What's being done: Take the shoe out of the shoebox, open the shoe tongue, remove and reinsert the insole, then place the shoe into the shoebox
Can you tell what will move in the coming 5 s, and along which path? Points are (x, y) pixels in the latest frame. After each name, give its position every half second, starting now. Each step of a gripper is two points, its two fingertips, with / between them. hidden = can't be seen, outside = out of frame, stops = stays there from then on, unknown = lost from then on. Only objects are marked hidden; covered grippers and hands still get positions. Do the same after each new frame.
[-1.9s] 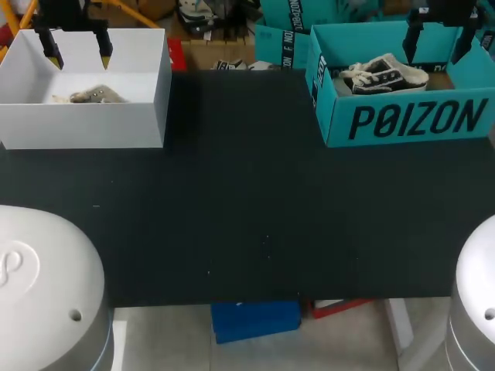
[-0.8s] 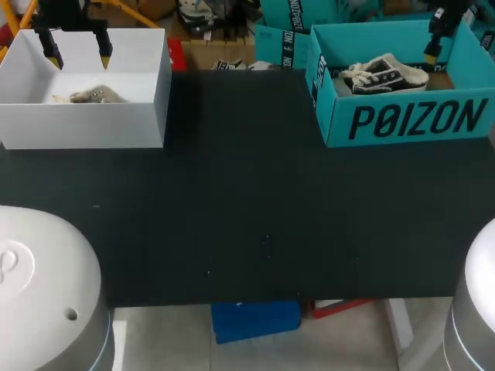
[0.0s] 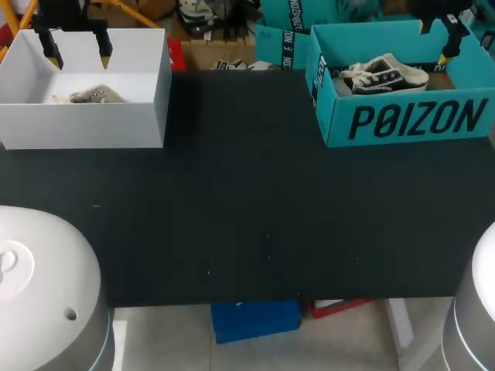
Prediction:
black and white canvas sneaker: (381, 81) (381, 81) (381, 81) (381, 81) (381, 81) (381, 81) (381, 80) (382, 75) (383, 69) (383, 55) (381, 30)
robot's right gripper: (440, 59)/(425, 32) (430, 57)/(414, 33) (411, 70)/(396, 47) (409, 73)/(399, 55) (399, 78)/(392, 67) (392, 86)/(386, 76) (389, 96)/(384, 87) (387, 95)/(387, 94) (389, 82)/(388, 82) (395, 61)/(395, 61) (398, 36)/(398, 35)

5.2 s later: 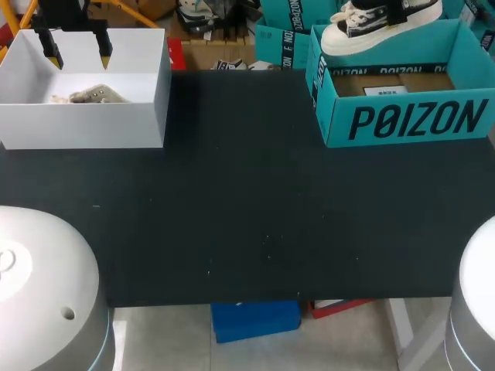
black and white canvas sneaker: (380, 19) (328, 50) (277, 81) (250, 114) (239, 150) (234, 175) (236, 182) (238, 189) stops
robot's right gripper: (390, 24)/(390, 24) (351, 27)/(351, 26) (281, 76)/(281, 75) (248, 135)/(248, 135) (239, 170)/(239, 169) (242, 191)/(242, 190) (249, 204)/(249, 203) (252, 209)/(252, 196) (256, 195)/(254, 161) (275, 180)/(273, 145) (283, 176)/(277, 141)

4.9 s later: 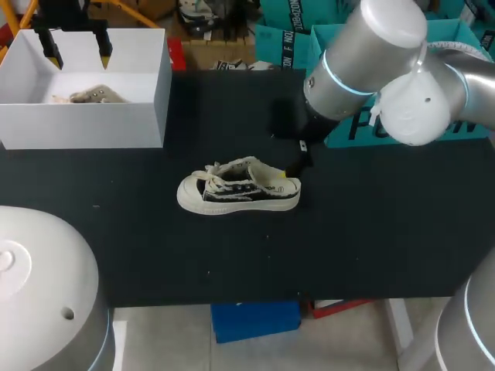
robot's left gripper: (63, 64)/(103, 64) (63, 64)/(103, 64) (63, 64)/(103, 64) (63, 64)/(103, 64) (63, 64)/(103, 64) (63, 64)/(103, 64) (63, 64)/(103, 64) (63, 64)/(103, 64) (63, 64)/(103, 64) (63, 64)/(103, 64) (87, 68)/(128, 69)
robot's right gripper: (282, 176)/(276, 141) (285, 176)/(279, 141) (285, 176)/(279, 142) (294, 187)/(289, 152) (299, 195)/(296, 162) (296, 199)/(295, 168) (290, 203)/(288, 172) (285, 207)/(283, 177) (279, 210)/(277, 180) (276, 211)/(275, 185) (276, 211)/(275, 185)

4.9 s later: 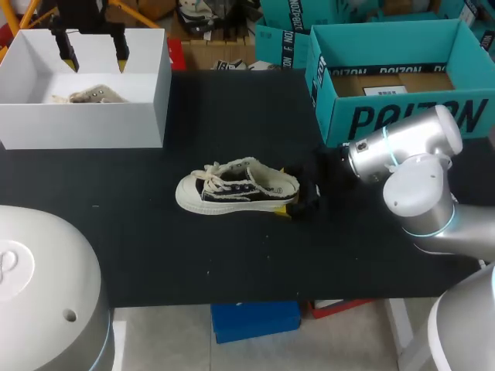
robot's left gripper: (77, 67)/(118, 67) (127, 89)/(170, 94) (155, 108)/(198, 115) (148, 109)/(191, 114) (174, 126)/(215, 135) (200, 150)/(238, 161) (218, 159)/(254, 170) (216, 166)/(251, 177) (226, 158)/(262, 167) (225, 166)/(261, 176) (230, 167)/(263, 179)

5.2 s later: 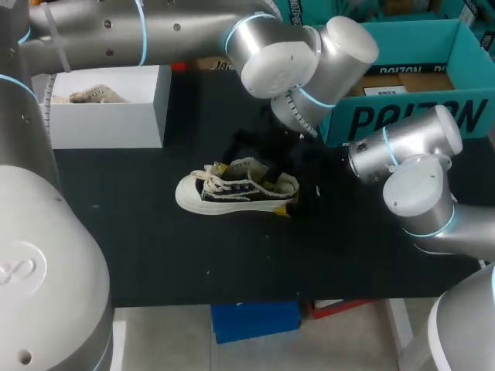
robot's left gripper: (226, 167)/(259, 180) (234, 173)/(251, 180) (243, 178)/(244, 178) (242, 166)/(242, 166) (225, 159)/(226, 160) (212, 158)/(212, 158) (200, 164)/(201, 165) (196, 172)/(197, 172) (191, 175)/(198, 175) (181, 157)/(216, 159) (191, 143)/(225, 155)

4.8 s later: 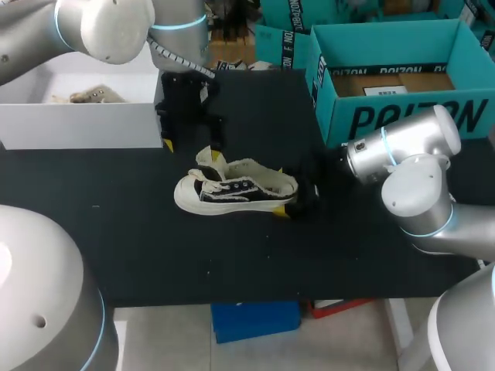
robot's left gripper: (181, 148)/(218, 155) (209, 128)/(236, 143) (222, 122)/(236, 138) (226, 124)/(234, 134) (236, 131)/(236, 131) (234, 133)/(234, 133) (231, 136)/(231, 136) (235, 149)/(235, 149) (240, 164)/(240, 164) (242, 175)/(242, 175) (250, 190)/(250, 190)

